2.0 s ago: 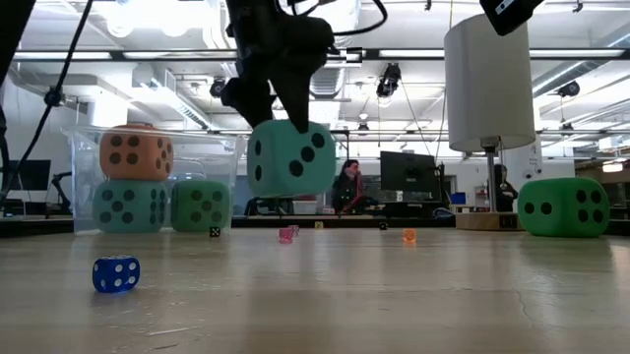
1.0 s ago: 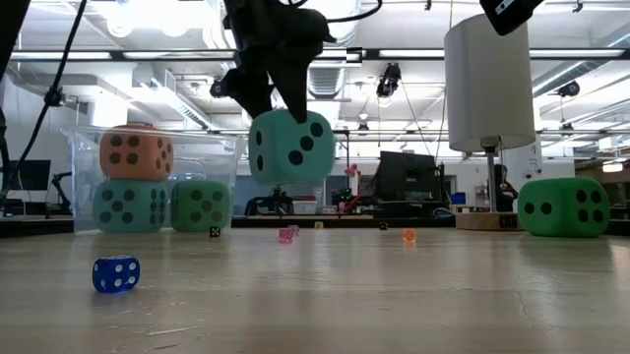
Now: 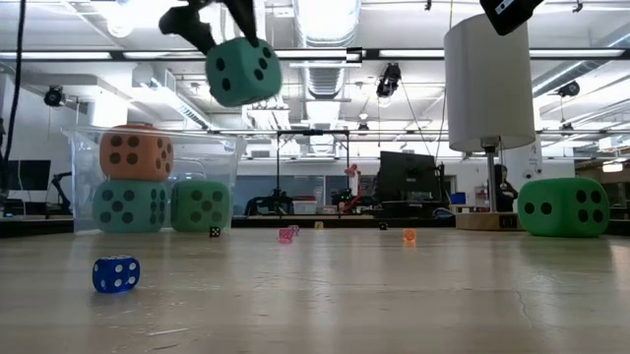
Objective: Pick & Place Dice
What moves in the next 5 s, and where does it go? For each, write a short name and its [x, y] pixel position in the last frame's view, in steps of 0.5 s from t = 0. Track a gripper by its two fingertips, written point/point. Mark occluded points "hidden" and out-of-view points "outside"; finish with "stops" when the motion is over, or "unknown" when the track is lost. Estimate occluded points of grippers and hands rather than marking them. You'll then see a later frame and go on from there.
large teal foam die: [243, 72] [207, 84] [200, 113] [199, 126] [198, 129] [199, 129] [199, 129] [199, 128] [200, 125] stops
robot's left gripper: [222, 65]/[253, 47] [181, 69]/[218, 61] [178, 101]/[220, 97] [175, 112]/[222, 108] [175, 115]/[221, 110] [175, 115]/[222, 111] [176, 115]/[222, 111] [173, 118]/[222, 111] [177, 112]/[226, 102] [175, 112]/[225, 102] [171, 111]/[222, 99]

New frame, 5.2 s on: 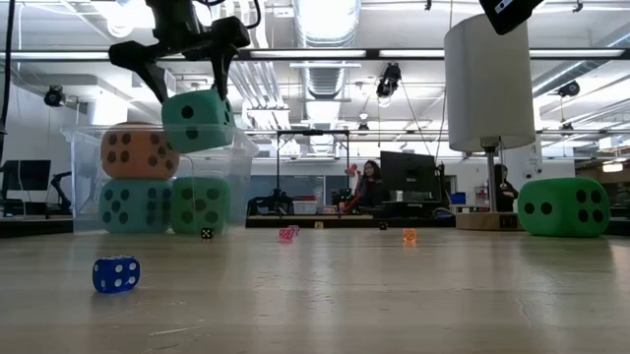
large teal foam die: [199, 121] [199, 124] [196, 127] [192, 133] [196, 128] [199, 113] [198, 110] [196, 111] [197, 108] [203, 100] [203, 150]
robot's left gripper: [170, 111]/[222, 99] [172, 112]/[220, 104] [170, 112]/[220, 104] [164, 124]/[214, 118] [174, 116]/[222, 107] [181, 99]/[225, 94] [167, 100]/[210, 100] [165, 116]/[208, 116] [166, 116]/[212, 110] [173, 110]/[221, 97] [167, 118]/[216, 108]

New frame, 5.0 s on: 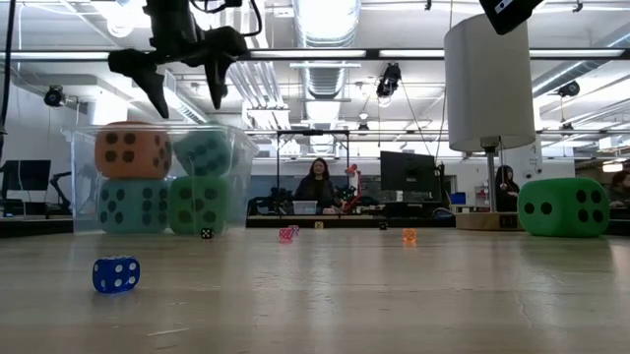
large green foam die: [563, 206] [563, 206] [563, 206] [563, 206] [563, 206] [563, 206] [563, 206] [563, 206] [563, 206] [551, 207] [521, 207]
robot's left gripper: [167, 118]/[216, 108] [176, 97]/[218, 83] [177, 68]/[209, 48] [183, 32]/outside [198, 4]/outside [199, 3]/outside [199, 4]/outside [199, 3]/outside [199, 3]/outside [199, 3]/outside [199, 7]/outside
robot's right gripper: outside outside outside outside [504, 42]/[504, 42] [535, 104]/[535, 104] [545, 125]/[545, 125] [563, 152]/[563, 152] [575, 172]/[575, 172] [564, 183]/[564, 183] [524, 183]/[524, 183]

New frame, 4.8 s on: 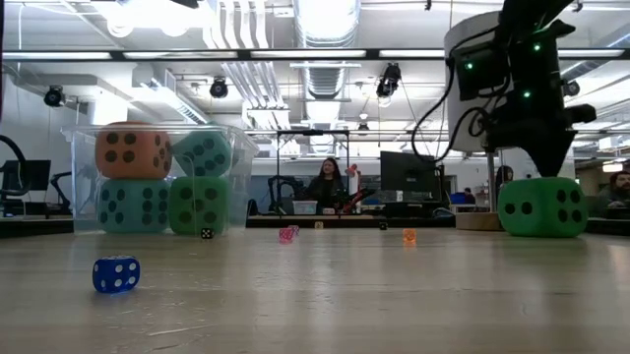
large green foam die: [542, 207] [489, 207] [475, 207] [430, 207] [384, 207] [340, 206] [300, 206] [283, 206] stops
small orange die: [409, 235] [409, 235] [409, 235] [373, 237] [337, 239] [301, 242] [263, 245] [248, 246] stops
robot's left gripper: [198, 7]/outside [199, 7]/outside [200, 6]/outside [200, 6]/outside [200, 6]/outside [201, 5]/outside [201, 5]/outside [202, 5]/outside [205, 2]/outside [225, 4]/outside outside
robot's right gripper: [547, 182]/[547, 182] [493, 180]/[493, 180] [489, 171]/[489, 171] [492, 186]/[492, 186] [428, 193]/[428, 193] [346, 198]/[346, 198] [318, 173]/[318, 173] [370, 94]/[370, 94] [447, 39]/[447, 39] [487, 41]/[487, 41] [489, 40]/[489, 40]

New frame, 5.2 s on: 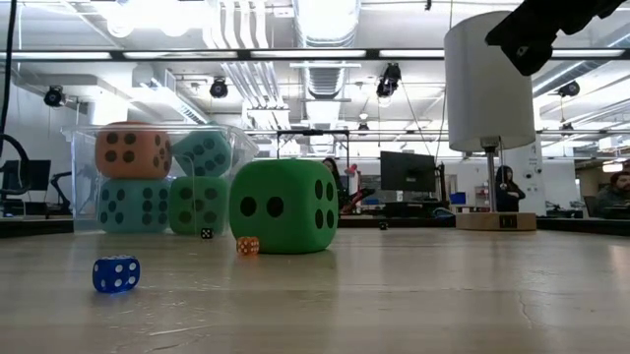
robot's left gripper: outside outside outside outside outside [285, 33]/outside [297, 92]/[270, 63] [302, 102]/[283, 79] [295, 128]/[279, 111] [299, 151]/[277, 141] [301, 152]/[274, 143]

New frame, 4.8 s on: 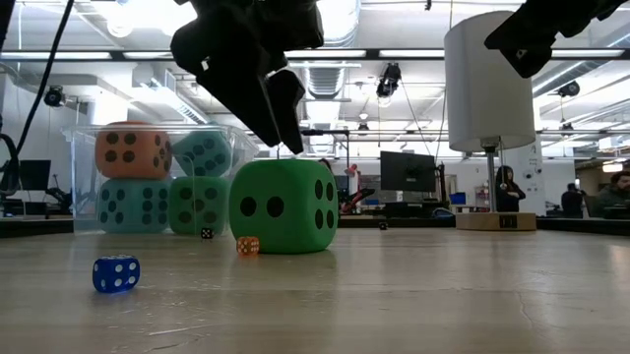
robot's left gripper: [300, 151]/[274, 143] [299, 154]/[270, 143] [302, 161]/[274, 156] [299, 172]/[272, 165] [295, 180]/[270, 174] [293, 187]/[273, 186] [293, 187]/[275, 187] [293, 186]/[279, 189] [294, 186]/[280, 189] [299, 183]/[290, 184] [300, 182]/[290, 183]

